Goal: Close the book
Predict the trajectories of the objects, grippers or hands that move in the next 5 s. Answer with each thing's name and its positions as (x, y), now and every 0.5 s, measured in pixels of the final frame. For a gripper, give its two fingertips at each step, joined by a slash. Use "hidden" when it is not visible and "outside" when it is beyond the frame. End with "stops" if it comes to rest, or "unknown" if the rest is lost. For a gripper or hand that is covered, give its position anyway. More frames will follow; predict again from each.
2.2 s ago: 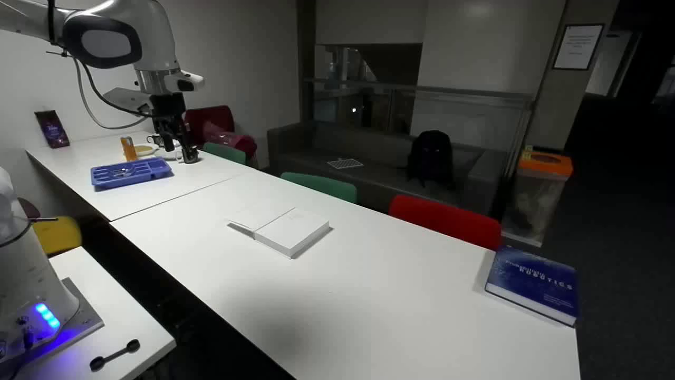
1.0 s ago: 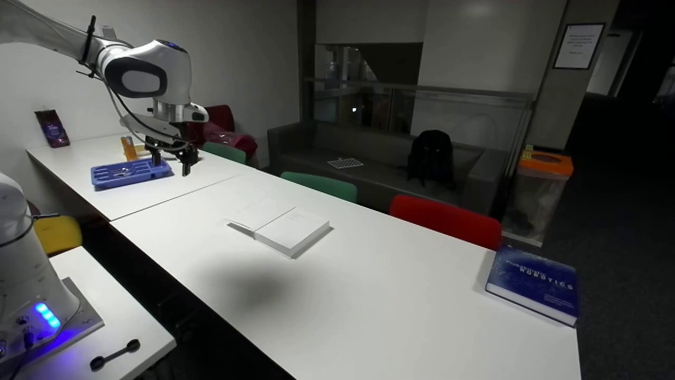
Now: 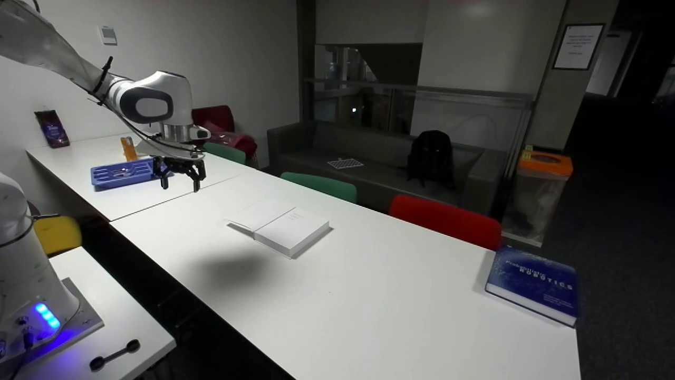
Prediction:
gripper: (196, 192)/(168, 189) (197, 194)/(168, 195) (202, 192)/(174, 195) (213, 190)/(188, 199) (219, 196)/(196, 206) (229, 197)/(206, 206) (228, 196)/(206, 205) (227, 199)/(206, 209) (239, 203)/(218, 213) (239, 207)/(219, 217) (244, 201)/(226, 214)

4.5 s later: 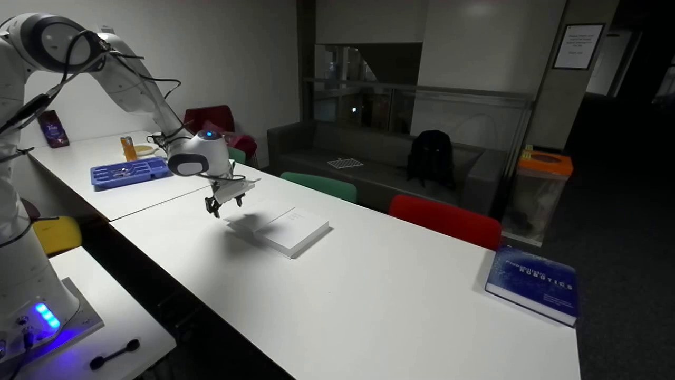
gripper: (239, 207)/(219, 217) (244, 201)/(226, 214) (244, 201)/(226, 214) (245, 199)/(227, 212) (248, 205)/(229, 217) (252, 211)/(233, 222) (250, 213)/(231, 225) (246, 216)/(227, 228) (247, 206)/(230, 220) (248, 198)/(233, 213) (256, 180)/(241, 196)

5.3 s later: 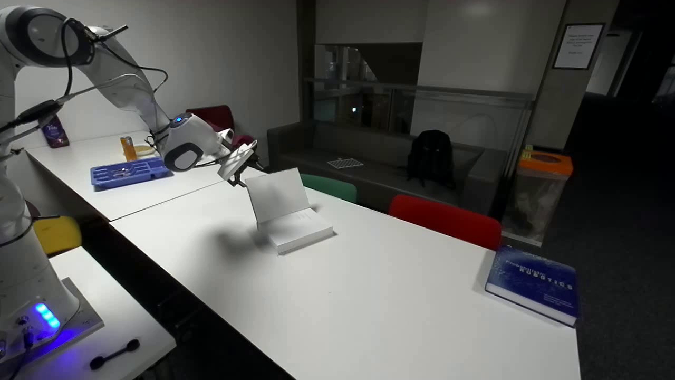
gripper: (261, 169)/(247, 185) (269, 156)/(255, 173) (256, 159)/(241, 176) (248, 169)/(232, 184) (258, 176)/(243, 191) (266, 190)/(250, 204) (267, 199)/(251, 211) (269, 199)/(252, 212) (266, 200)/(249, 213) stops

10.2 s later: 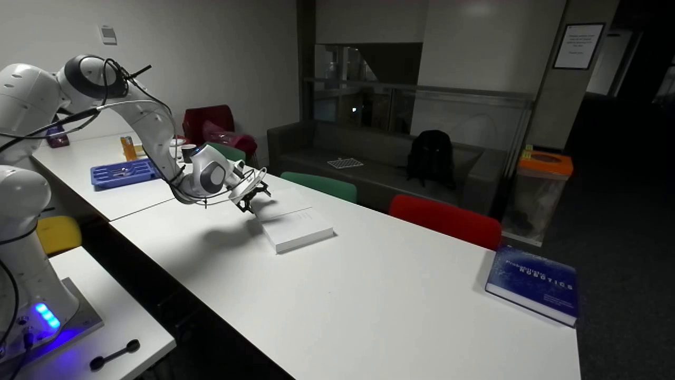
white book: (289, 220) (290, 216) (291, 213) (292, 211) (293, 210) (293, 209) (294, 209) (297, 213) (300, 216) (303, 220) (307, 232)
gripper: (269, 196)/(255, 212) (271, 188)/(258, 203) (273, 173)/(262, 189) (271, 177)/(260, 193) (275, 179)/(265, 195) (276, 179)/(267, 194) (277, 180)/(267, 195) (279, 185)/(270, 199) (281, 188)/(271, 201) (284, 183)/(276, 196) (287, 177)/(279, 189)

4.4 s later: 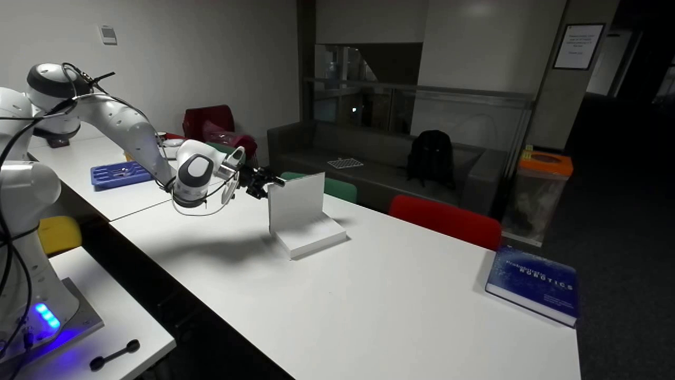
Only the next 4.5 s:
white book: (303, 217) (306, 229) (308, 236) stops
gripper: (283, 185)/(274, 198) (287, 178)/(279, 190) (286, 175)/(278, 186) (283, 165)/(273, 175) (279, 158)/(267, 166) (269, 164)/(254, 169) (256, 179)/(238, 182) (256, 184)/(238, 185) stops

